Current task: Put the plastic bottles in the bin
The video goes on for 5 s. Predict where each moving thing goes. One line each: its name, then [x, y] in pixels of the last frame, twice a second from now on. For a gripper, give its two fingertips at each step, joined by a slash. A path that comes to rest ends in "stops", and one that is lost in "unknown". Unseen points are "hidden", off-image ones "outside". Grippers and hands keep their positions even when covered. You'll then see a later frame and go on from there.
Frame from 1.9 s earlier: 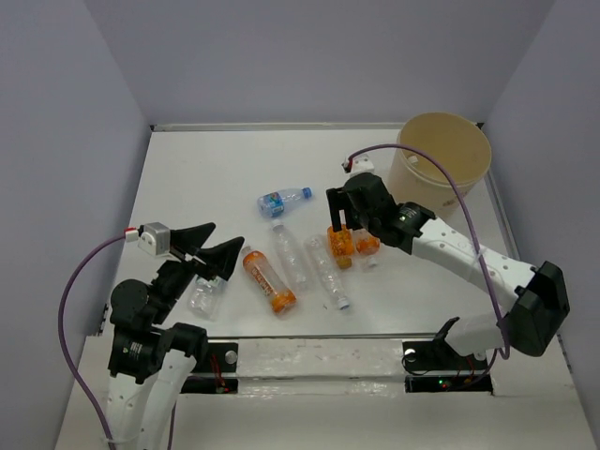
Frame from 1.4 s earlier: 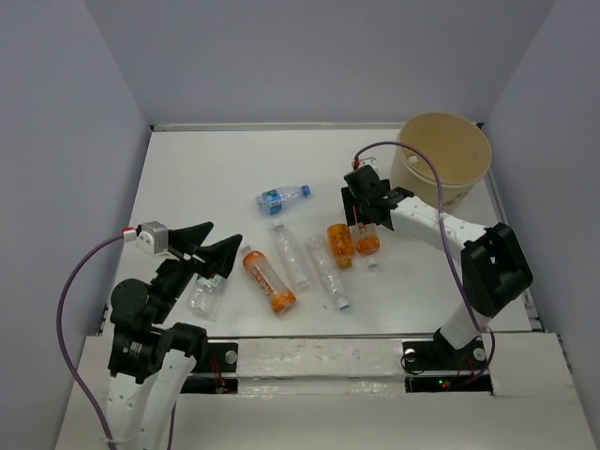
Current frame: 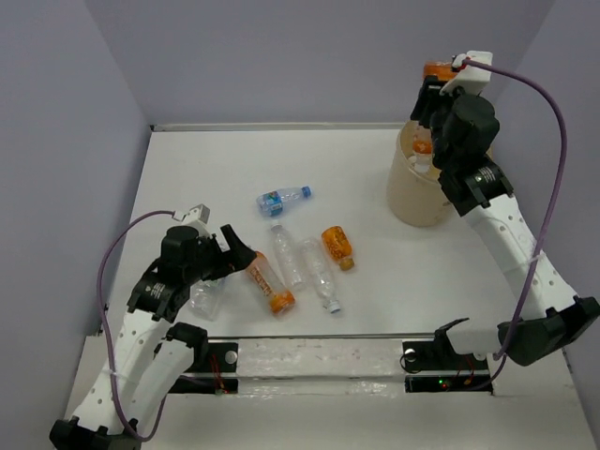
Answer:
tall orange-label bottle: [428, 112] [442, 127] [424, 155] [415, 157] [415, 157] [415, 157] [415, 157] [415, 157] hidden [416, 156] [416, 156]
tall orange-label bottle: [269, 280] [269, 280] [269, 280] [264, 279] [262, 273] [266, 227] [328, 148] [403, 105] [432, 136] [435, 157] [436, 165]
robot's left gripper: [228, 262]/[255, 253] [230, 274]/[258, 262] [242, 279]/[271, 267] [244, 272]/[268, 263] [244, 269]/[264, 261] [241, 243]/[261, 235] [309, 132]/[333, 125] [392, 92]/[416, 87] [409, 121]/[445, 120] [387, 87]/[428, 91] [213, 171]/[249, 165]
robot's right gripper: [425, 88]/[450, 91] [449, 99]/[474, 104] [436, 119]/[468, 128] [407, 163]/[431, 165] [398, 184]/[420, 185] [420, 174]/[446, 171] [454, 173]/[484, 167] [457, 184]/[480, 178] [457, 197]/[479, 189] [449, 192]/[471, 186] [342, 194]/[364, 193]

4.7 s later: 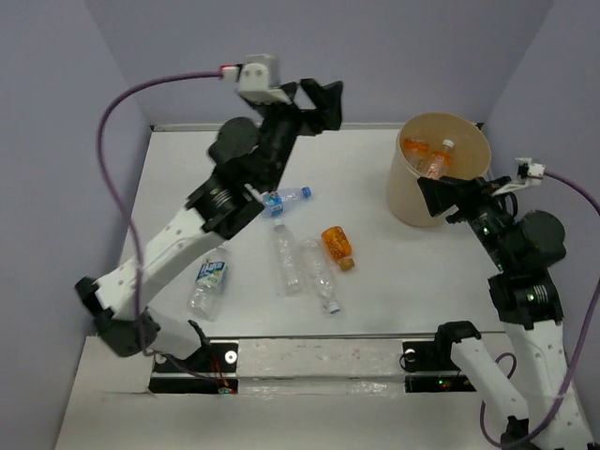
small blue-capped bottle: [282, 199] [282, 199] [282, 199] [282, 199] [282, 200] [299, 180] [382, 159] [448, 143] hidden [432, 165] [432, 165]
robot's left gripper: [302, 83]/[346, 83] [205, 212]/[240, 206] [204, 225]/[236, 221] [211, 225]/[243, 225] [211, 225]/[243, 225] [209, 224]/[241, 223] [205, 223]/[236, 222] [204, 223]/[235, 223] [175, 228]/[204, 219] [143, 238]/[165, 222] [147, 234]/[171, 219]
robot's right gripper: [420, 175]/[440, 175] [301, 195]/[327, 190] [289, 192]/[317, 201] [284, 183]/[307, 199] [279, 185]/[296, 197] [274, 163]/[286, 171] [430, 77]/[448, 88] [457, 118]/[488, 130] [328, 140]/[361, 141] [215, 252]/[244, 245] [197, 274]/[225, 267]

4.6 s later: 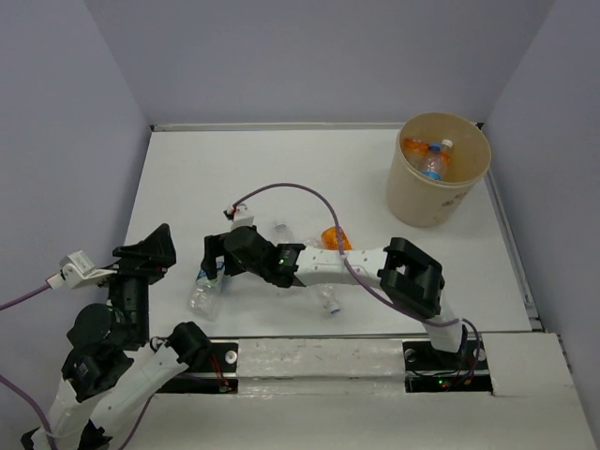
water bottle with blue-green label: [209, 281] [213, 271] [220, 260] [227, 250] [230, 244] [254, 218] [376, 118] [457, 127] [452, 145] [451, 155] [453, 156]
robot's left gripper: [144, 238]/[167, 221] [148, 234]/[172, 219] [151, 233]/[174, 219] [152, 231]/[176, 217] [152, 230]/[176, 217] [152, 230]/[177, 217] [156, 229]/[181, 217] [159, 228]/[184, 217] [160, 227]/[186, 217] [165, 225]/[192, 214] [167, 224]/[194, 212]
robot's right gripper: [204, 260]/[233, 252] [201, 274]/[226, 268] [220, 246]/[247, 236] [204, 234]/[234, 223] [217, 243]/[246, 232] [224, 238]/[243, 229] [380, 99]/[407, 104] [445, 123]/[468, 132] [424, 122]/[454, 132] [330, 231]/[358, 224] [329, 248]/[355, 241]

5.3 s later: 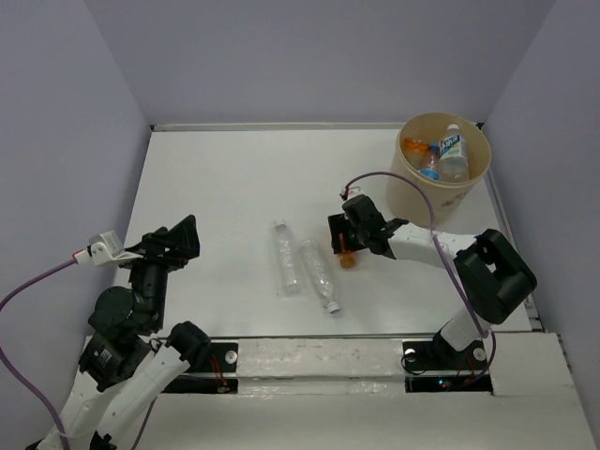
small orange bottle: [343, 246] [359, 211] [430, 125] [413, 150] stops
clear unlabelled bottle: [320, 274] [320, 274] [320, 274] [320, 274] [320, 274] [320, 274] [328, 269] [349, 210] [417, 143] [433, 138] [427, 152]
robot's right gripper: [334, 243]/[356, 238] [340, 213]/[363, 209] [427, 114]/[455, 122] [424, 123]/[458, 134] [322, 214]/[350, 207] [306, 258]/[332, 248] [315, 265]/[333, 258] [339, 193]/[358, 190] [448, 89]/[468, 97] [439, 116]/[457, 123] [433, 116]/[465, 128]

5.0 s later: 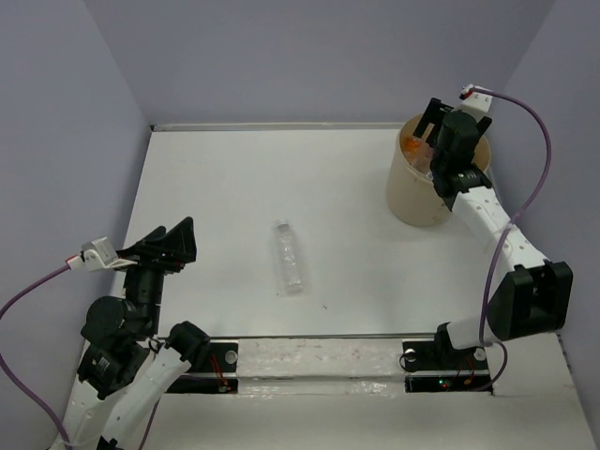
water bottle with blue-green label: hidden [461, 156] [461, 156] [461, 156] [461, 156] [461, 156] [461, 156] hidden [472, 147] hidden [471, 157]
clear unlabelled bottle: [289, 258] [289, 258] [289, 258] [291, 255] [294, 251] [323, 189] [459, 64] [466, 95] [439, 125] stops
robot's right gripper: [432, 116]/[464, 129] [389, 127]/[423, 133] [316, 199]/[349, 190] [282, 222]/[311, 209] [275, 251]/[294, 242] [298, 184]/[317, 178] [461, 37]/[484, 48] [463, 67]/[483, 77] [432, 104]/[451, 112] [434, 95]/[462, 108] [472, 116]/[473, 116]

